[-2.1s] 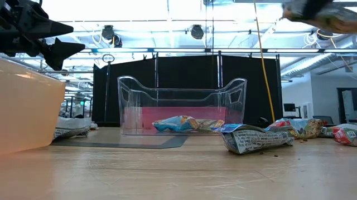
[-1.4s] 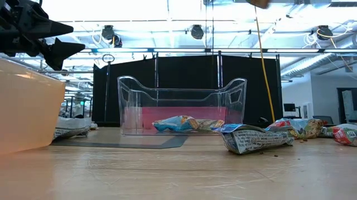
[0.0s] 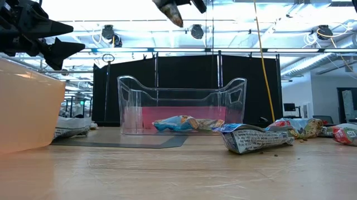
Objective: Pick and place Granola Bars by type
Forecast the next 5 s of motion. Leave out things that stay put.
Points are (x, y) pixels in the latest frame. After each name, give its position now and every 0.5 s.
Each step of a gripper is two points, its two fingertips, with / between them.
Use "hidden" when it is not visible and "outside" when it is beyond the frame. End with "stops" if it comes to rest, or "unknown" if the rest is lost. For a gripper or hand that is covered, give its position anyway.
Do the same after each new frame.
granola bar with brown printed wrapper: (168, 10) (181, 31) (186, 52) (189, 70) (198, 88) (206, 100) (210, 110) (211, 113) (211, 121) (210, 123) (210, 124)
robot's right gripper: (164, 11)/(164, 11) (175, 28)/(175, 28) (182, 51)/(182, 51) (178, 71)/(178, 71) (190, 86)/(190, 86) (196, 100)/(196, 100) (200, 110)/(201, 110) (202, 111)/(203, 111) (196, 106)/(203, 104) (196, 77)/(204, 76) (212, 46)/(220, 47)

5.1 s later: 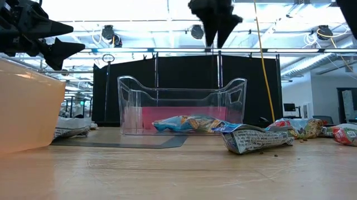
robot's right gripper: (214, 38)/(223, 39) (248, 24)/(258, 28) (300, 50)/(309, 51) (296, 76)/(306, 76) (281, 85)/(294, 86) (279, 95)/(292, 94) (284, 106)/(299, 105) (283, 116)/(297, 113) (289, 130)/(305, 127) (290, 130)/(300, 128) (295, 128)/(296, 128)

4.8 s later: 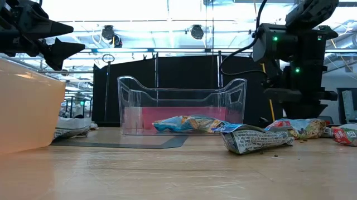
granola bar with grey wrapper: (315, 131) (315, 130) (312, 115) (292, 71) (263, 31) (233, 5) hidden hidden (197, 23) (199, 53) (198, 73)
granola bar with red and light blue wrapper: (297, 129) (297, 128) (301, 126) (305, 130) stops
robot's right gripper: (294, 129)/(298, 129) (296, 128)/(296, 128) (291, 110)/(291, 110) (266, 62)/(267, 62) (240, 19)/(240, 19) outside outside outside (195, 23)/(196, 24) (196, 54)/(196, 54) (196, 74)/(196, 74)

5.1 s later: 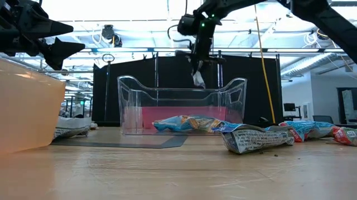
granola bar with grey wrapper: (198, 77) (202, 97) (204, 109) hidden hidden hidden hidden hidden hidden hidden hidden
robot's right gripper: (197, 78)/(197, 78) (199, 94)/(200, 94) (204, 108)/(205, 108) (197, 109)/(201, 109) (195, 109)/(203, 109) (192, 77)/(202, 78) (191, 38)/(200, 41) outside outside outside outside

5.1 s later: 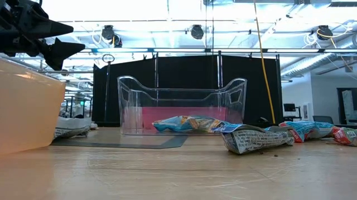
granola bar with blue and white wrapper: (255, 138) (255, 138) (255, 138) (255, 138) (255, 138) (255, 138) (253, 134) (239, 104) (212, 48) (195, 2) hidden
robot's right gripper: outside outside/(215, 0) (248, 43)/(218, 50) (263, 71)/(225, 76) (283, 104)/(236, 107) (303, 131)/(255, 132) (279, 130)/(263, 130) (264, 125)/(263, 125) (221, 34)/(221, 34) outside outside

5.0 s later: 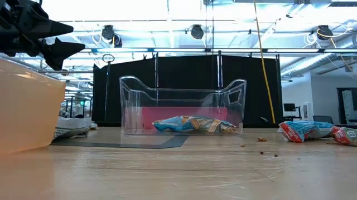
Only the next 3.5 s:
granola bar with blue and white wrapper: hidden (183, 28) (180, 55) (182, 79) (186, 97) hidden hidden hidden
robot's right gripper: outside (184, 27)/(184, 27) (181, 59)/(181, 59) (186, 84)/(186, 84) (188, 99)/(188, 99) (190, 114)/(190, 114) (191, 114)/(191, 114) (189, 114)/(194, 115)

